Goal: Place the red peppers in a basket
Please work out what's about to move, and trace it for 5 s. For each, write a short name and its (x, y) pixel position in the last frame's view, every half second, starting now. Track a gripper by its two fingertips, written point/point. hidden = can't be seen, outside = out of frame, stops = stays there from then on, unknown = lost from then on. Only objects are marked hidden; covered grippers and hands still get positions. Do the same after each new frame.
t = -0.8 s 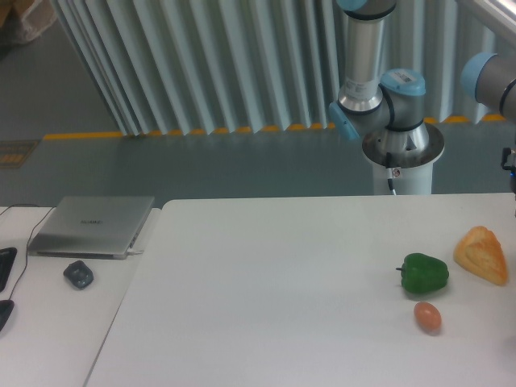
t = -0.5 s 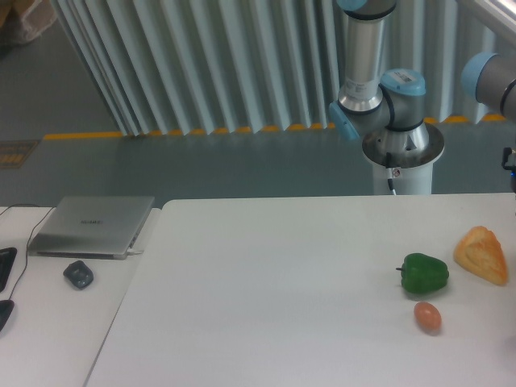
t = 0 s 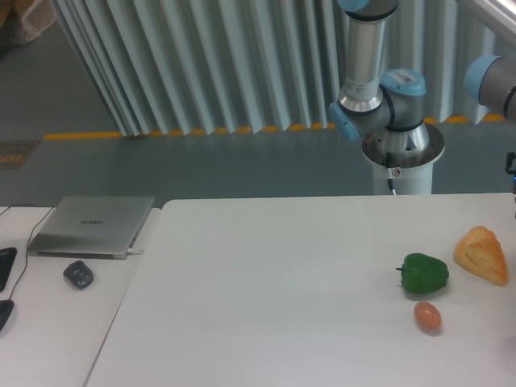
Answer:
gripper: outside outside/(485, 235) outside/(479, 280) (514, 306)/(514, 306) outside outside outside outside outside outside outside

